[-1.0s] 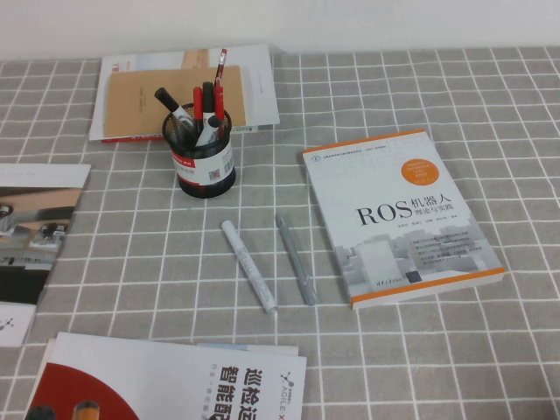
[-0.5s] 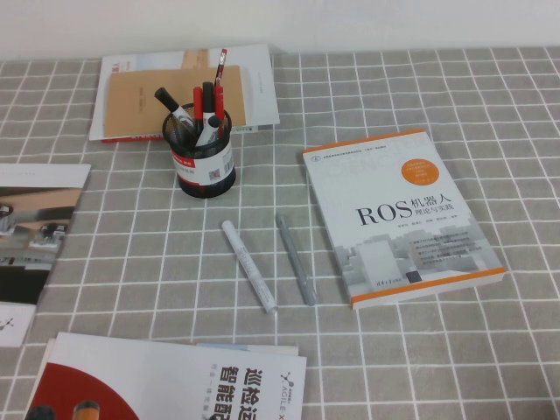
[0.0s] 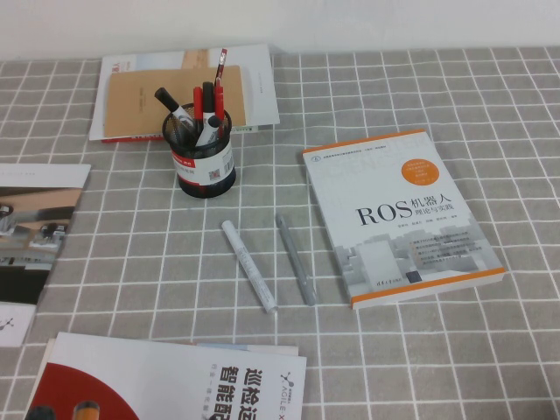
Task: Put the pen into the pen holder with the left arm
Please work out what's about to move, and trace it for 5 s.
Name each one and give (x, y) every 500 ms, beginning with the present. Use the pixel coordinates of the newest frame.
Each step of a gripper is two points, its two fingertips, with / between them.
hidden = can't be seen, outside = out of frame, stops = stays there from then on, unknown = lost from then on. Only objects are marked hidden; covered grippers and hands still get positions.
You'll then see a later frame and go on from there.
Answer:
robot's left gripper: outside outside outside outside (22, 333)/(22, 333) (159, 292)/(159, 292) (271, 267)/(271, 267) (290, 277)/(299, 279) (236, 270)/(268, 266) (239, 266)/(270, 262) (239, 268)/(248, 268)

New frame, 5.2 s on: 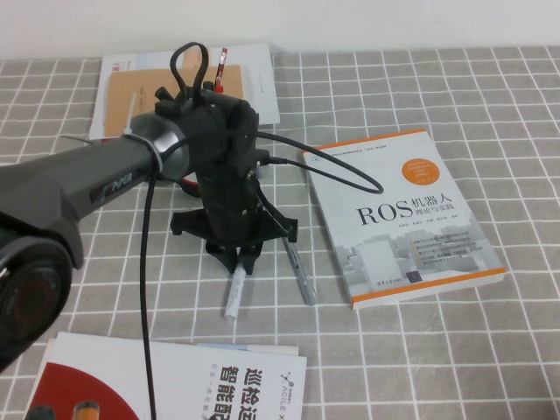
white marker pen: (240, 271) (224, 196) (209, 121) (189, 88) (168, 85) (178, 111) (187, 132) (191, 138) (193, 144) stops
robot's left gripper: (238, 268)/(247, 269) (268, 197)/(277, 200) (204, 118)/(214, 120) (167, 61)/(176, 61) (167, 83)/(175, 83) (170, 91)/(178, 92) (150, 89)/(181, 91) (121, 70)/(121, 70) (19, 219)/(19, 219) (16, 276)/(16, 276) outside

